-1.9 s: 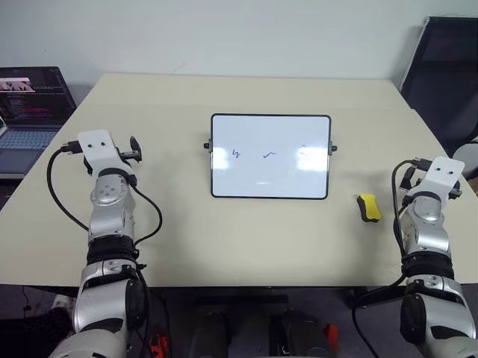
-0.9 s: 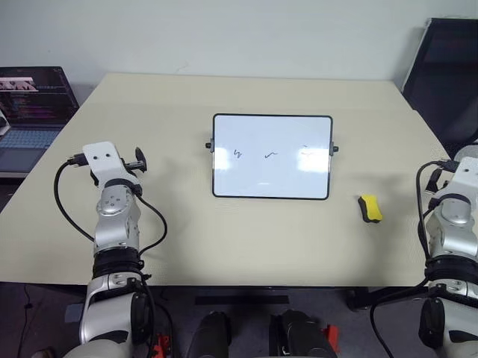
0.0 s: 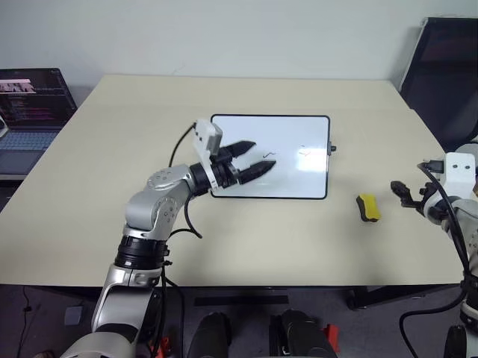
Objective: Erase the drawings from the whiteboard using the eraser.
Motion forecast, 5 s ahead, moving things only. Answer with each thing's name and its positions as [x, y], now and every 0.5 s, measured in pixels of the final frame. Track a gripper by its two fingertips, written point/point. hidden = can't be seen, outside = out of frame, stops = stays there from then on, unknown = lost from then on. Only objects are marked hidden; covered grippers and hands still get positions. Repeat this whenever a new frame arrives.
yellow and black eraser: [369, 208] [369, 208] [369, 208] [370, 208] [370, 204] [353, 148] [285, 137] [251, 138] [239, 142] [238, 151] [241, 161]
left gripper: [276, 162]/[255, 143] [293, 208]/[282, 177] [288, 214]/[278, 183] [287, 210]/[276, 179] [282, 204]/[270, 173] [258, 187]/[235, 168] [246, 179]/[220, 164] [241, 177]/[213, 164] [239, 181]/[210, 167] [237, 182]/[207, 168] [234, 183]/[204, 170]
right gripper: [391, 185]/[398, 181] [366, 205]/[371, 201] [353, 203]/[361, 198] [359, 201]/[373, 201] [359, 195]/[375, 195] [340, 143]/[358, 134] [275, 138]/[291, 127] [242, 143]/[258, 131] [230, 147]/[245, 135] [230, 156]/[245, 144] [233, 166]/[248, 154]

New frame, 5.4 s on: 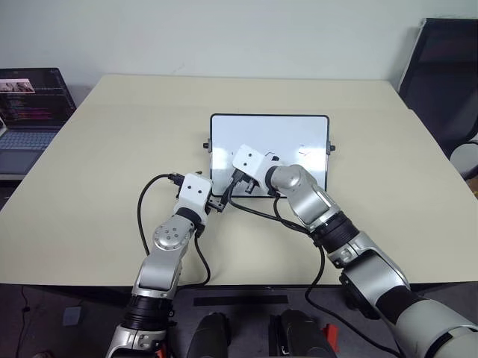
yellow and black eraser: [243, 169] [234, 155] [238, 157] [257, 164] [295, 167] [306, 160] [293, 146] [279, 132] [275, 147] [277, 164] [283, 151]
left gripper: [232, 184]/[202, 172] [232, 183]/[202, 170] [233, 181]/[203, 168] [236, 179]/[206, 166] [238, 178]/[209, 163] [245, 178]/[217, 162] [254, 180]/[228, 162] [263, 181]/[240, 162] [265, 180]/[241, 161] [263, 181]/[238, 163] [263, 182]/[237, 163]
right gripper: [235, 174]/[250, 162] [226, 160]/[241, 148] [230, 162]/[245, 150] [248, 169]/[263, 157] [286, 171]/[298, 158] [296, 162]/[308, 150] [283, 148]/[296, 137] [269, 134]/[285, 124] [266, 151]/[282, 140] [268, 168]/[284, 156] [274, 155]/[289, 144]

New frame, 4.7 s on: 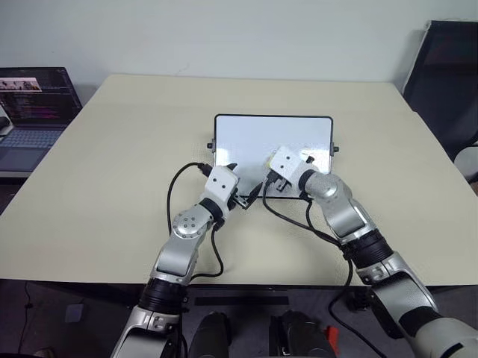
yellow and black eraser: [279, 169] [285, 139] [282, 162] [285, 173] [306, 177] [311, 175] [315, 162] [317, 150] [309, 152] [309, 162] [323, 146]
right gripper: [270, 172]/[285, 161] [276, 143]/[292, 132] [273, 166]/[288, 155] [276, 177]/[292, 166] [296, 179]/[312, 169] [302, 176]/[317, 166] [305, 164]/[321, 153] [307, 152]/[323, 141] [299, 154]/[315, 143] [299, 163]/[315, 153] [314, 148]/[329, 137]

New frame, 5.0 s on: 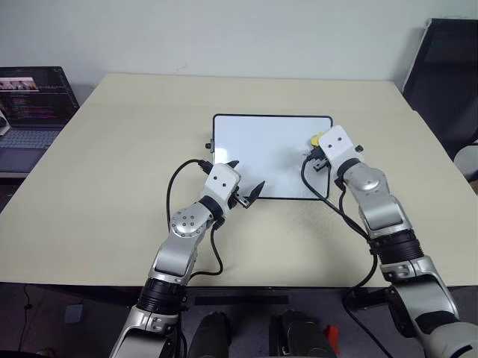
yellow and black eraser: [323, 146] [309, 170] [314, 146] [314, 171] [327, 148] [317, 170] [321, 166] [352, 179] [365, 202] [366, 205] [370, 204]
left gripper: [265, 181]/[240, 161] [264, 181]/[238, 162] [264, 180]/[238, 160] [264, 180]/[238, 160] [265, 180]/[240, 160] [264, 182]/[239, 163] [278, 185]/[254, 163] [307, 209]/[289, 179] [319, 221]/[306, 186] [319, 225]/[308, 190] [315, 225]/[305, 190]
right gripper: [314, 148]/[329, 137] [300, 172]/[315, 161] [304, 148]/[320, 137] [304, 173]/[320, 162] [317, 151]/[333, 139] [308, 172]/[323, 161] [312, 169]/[327, 157] [341, 180]/[359, 171] [354, 200]/[372, 194] [356, 203]/[373, 198] [359, 198]/[377, 195]

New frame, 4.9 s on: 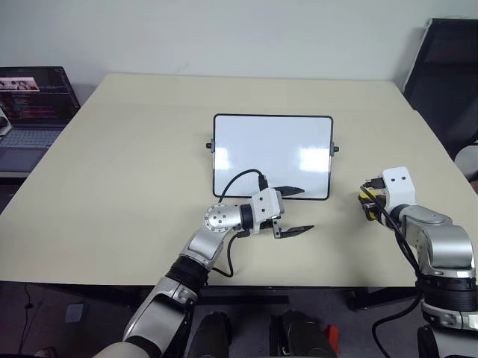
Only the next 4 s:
left gripper: [314, 226]/[305, 191] [315, 222]/[305, 186] [314, 222]/[305, 186] [315, 222]/[306, 186] [316, 221]/[307, 186] [317, 221]/[307, 186] [317, 220]/[308, 185] [310, 211]/[298, 177] [299, 193]/[282, 163]
right gripper: [358, 198]/[376, 195] [361, 198]/[379, 195] [358, 197]/[375, 195] [360, 196]/[376, 195] [358, 195]/[371, 193] [357, 194]/[366, 191] [355, 193]/[360, 189] [359, 180]/[365, 176] [364, 165]/[370, 160]

